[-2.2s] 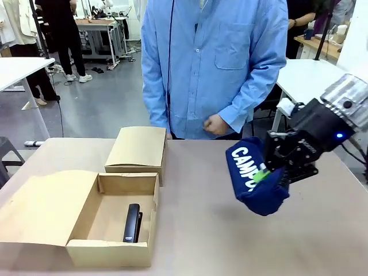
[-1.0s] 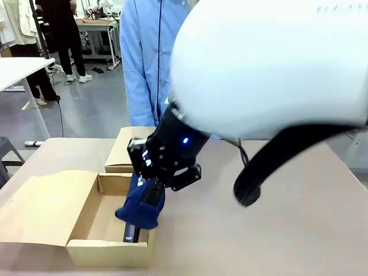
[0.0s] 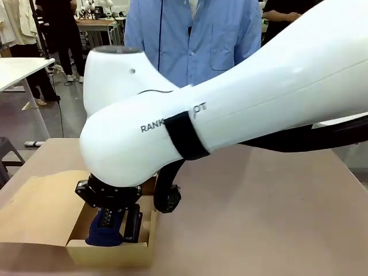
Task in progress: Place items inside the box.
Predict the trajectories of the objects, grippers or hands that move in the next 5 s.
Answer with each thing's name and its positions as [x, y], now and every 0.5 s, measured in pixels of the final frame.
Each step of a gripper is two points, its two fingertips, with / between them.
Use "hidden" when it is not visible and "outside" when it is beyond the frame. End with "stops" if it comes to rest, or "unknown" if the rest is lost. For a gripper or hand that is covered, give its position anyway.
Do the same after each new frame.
robot's right gripper: [110, 219]/[107, 219] [110, 221]/[108, 221] [119, 226]/[94, 224] [124, 222]/[89, 216] [135, 215]/[99, 205] [137, 217]/[101, 207] [150, 156]/[124, 129] [254, 169]/[265, 129] [307, 189]/[320, 157] stops

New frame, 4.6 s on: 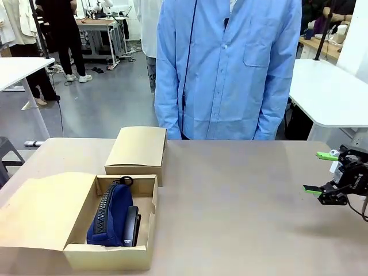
blue pencil case: [110, 216] [110, 216] [110, 216] [110, 216] [110, 216] [110, 216] [110, 216] [111, 216] [122, 217] stops
black stapler: [132, 227] [132, 227] [132, 227] [132, 227] [132, 227] [132, 227] [132, 227] [132, 227] [144, 228] stops
cardboard box with hinged lid: [82, 220] [82, 220] [82, 220] [82, 220] [82, 220] [82, 220] [82, 220] [83, 219] [88, 213] [90, 208] [117, 212]
robot's left gripper: outside outside [5, 152]/[15, 161] [26, 185]/[35, 165] [25, 174]/[32, 152] outside outside/[11, 180] [28, 211]/[43, 188] [25, 197]/[47, 171] [37, 198]/[63, 170] [88, 191]/[105, 165]

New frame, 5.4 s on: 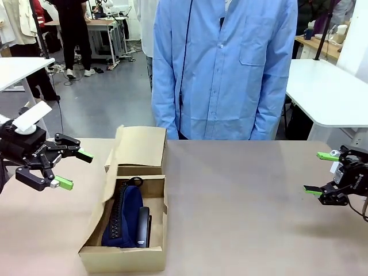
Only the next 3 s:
cardboard box with hinged lid: [124, 215] [125, 216] [126, 219] [127, 224] [127, 220] stops
robot's left gripper: [77, 187]/[96, 161] [104, 182]/[118, 158] [131, 208]/[144, 184] [136, 216]/[147, 191] [123, 206]/[137, 182] [47, 146]/[67, 148] [30, 124]/[45, 147]

